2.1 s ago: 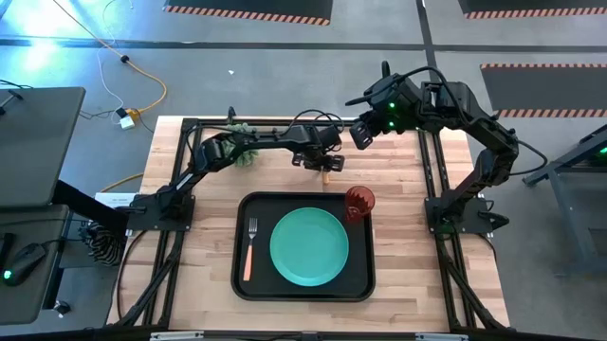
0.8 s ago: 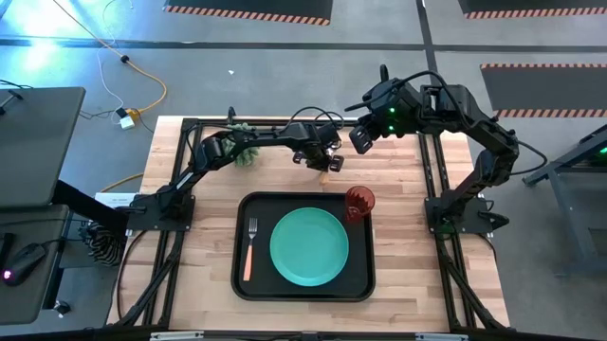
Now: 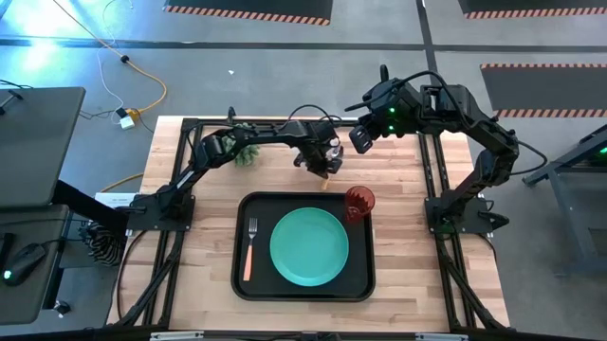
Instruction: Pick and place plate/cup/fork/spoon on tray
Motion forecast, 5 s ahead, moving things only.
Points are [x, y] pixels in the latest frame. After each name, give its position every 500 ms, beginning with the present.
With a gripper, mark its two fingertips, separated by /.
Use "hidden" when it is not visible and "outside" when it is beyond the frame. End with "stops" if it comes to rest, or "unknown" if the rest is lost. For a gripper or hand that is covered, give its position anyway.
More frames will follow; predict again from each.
robot's left gripper: [323, 180]/[324, 180] [325, 177]/[325, 177] [324, 176]/[324, 176] [323, 179]/[323, 179] [325, 192]/[325, 192] [324, 179]/[324, 179] [322, 164]/[322, 164] [314, 153]/[314, 153] [296, 127]/[296, 127] [281, 132]/[281, 132] [266, 136]/[266, 136]
robot's right gripper: [354, 124]/[358, 121] [354, 124]/[358, 121] [354, 124]/[358, 121] [354, 123]/[359, 120] [354, 123]/[359, 119] [354, 123]/[359, 119] [356, 118]/[361, 114] [367, 105]/[372, 103] [353, 116]/[357, 113] [338, 138]/[341, 135] [328, 156]/[332, 153]

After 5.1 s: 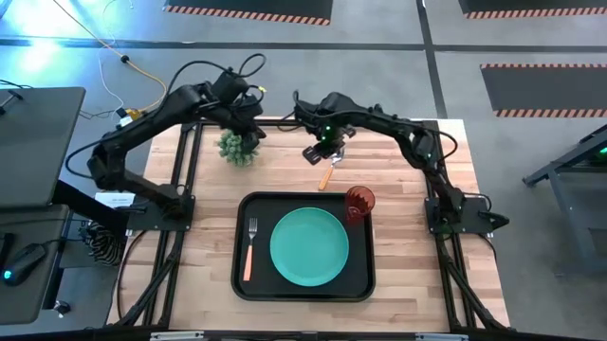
spoon with orange handle: [331, 167] [331, 167] [331, 167] [331, 167] [331, 167] [331, 167] [328, 165] [322, 162] [316, 159] stops
robot's right gripper: [326, 158]/[330, 155] [317, 159]/[322, 157] [327, 159]/[331, 157] [336, 165]/[340, 163] [335, 172]/[339, 170] [335, 165]/[340, 163] [334, 168]/[338, 167] [325, 163]/[329, 162] [320, 158]/[325, 157] [339, 146]/[344, 145] [341, 153]/[346, 152]

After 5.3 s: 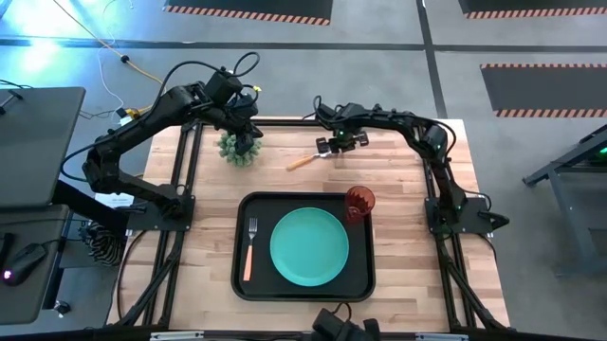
robot's left gripper: [261, 134]/[261, 134] [261, 134]/[261, 134] [261, 134]/[261, 134] [261, 134]/[261, 134] [260, 131]/[261, 132] [260, 124]/[264, 129] [276, 118]/[281, 123] [288, 142]/[295, 145] [295, 154]/[302, 157] [294, 154]/[300, 157] [293, 165]/[299, 168]
robot's right gripper: [336, 154]/[340, 153] [321, 147]/[325, 147] [314, 144]/[318, 144] [310, 145]/[314, 145] [308, 122]/[312, 121] [306, 86]/[310, 85] [323, 74]/[327, 73] [330, 77]/[334, 75] [333, 83]/[337, 80] stops

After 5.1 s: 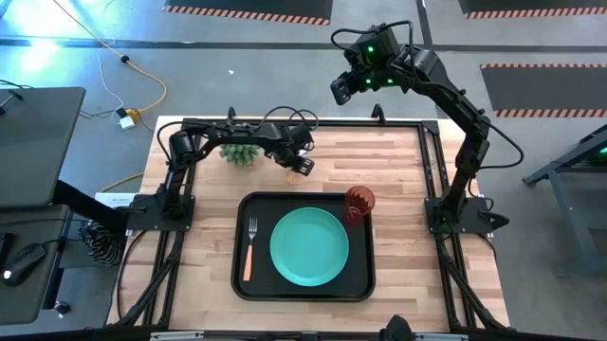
spoon with orange handle: [299, 159] [298, 159] [298, 159] [296, 160] [292, 163] [287, 171] [282, 192] [273, 207] [261, 220] [261, 232] [263, 244]
robot's left gripper: [292, 166]/[298, 169] [287, 167]/[293, 171] [288, 167]/[292, 169] [291, 168]/[292, 169] [289, 168]/[291, 169] [284, 175]/[286, 177] [274, 194]/[276, 195] [272, 206]/[274, 207] [251, 216]/[254, 217] [258, 232]/[261, 232] [260, 248]/[263, 247]
robot's right gripper: [333, 83]/[337, 81] [333, 84]/[337, 81] [332, 84]/[336, 81] [332, 84]/[336, 81] [332, 84]/[336, 81] [333, 84]/[336, 81] [335, 88]/[338, 84] [337, 92]/[340, 89] [337, 95]/[340, 92] [337, 96]/[341, 93] [342, 101]/[346, 98]

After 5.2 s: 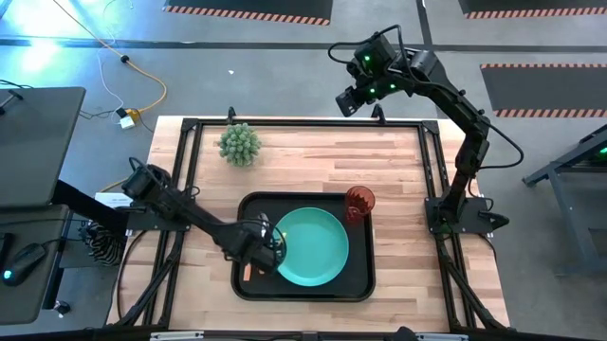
robot's left gripper: [261, 251]/[264, 251] [261, 259]/[264, 258] [262, 262]/[265, 262] [261, 261]/[264, 261] [261, 260]/[265, 260] [259, 261]/[266, 261] [258, 263]/[265, 263] [257, 257]/[264, 258] [271, 228]/[275, 232] [261, 195]/[263, 202] [259, 215]/[257, 220]
robot's right gripper: [342, 101]/[346, 98] [342, 101]/[346, 98] [342, 101]/[346, 98] [342, 100]/[346, 98] [340, 102]/[344, 100] [340, 103]/[343, 101] [340, 103]/[344, 101] [340, 103]/[343, 101] [336, 124]/[339, 121] [325, 155]/[327, 151] [343, 144]/[345, 139]

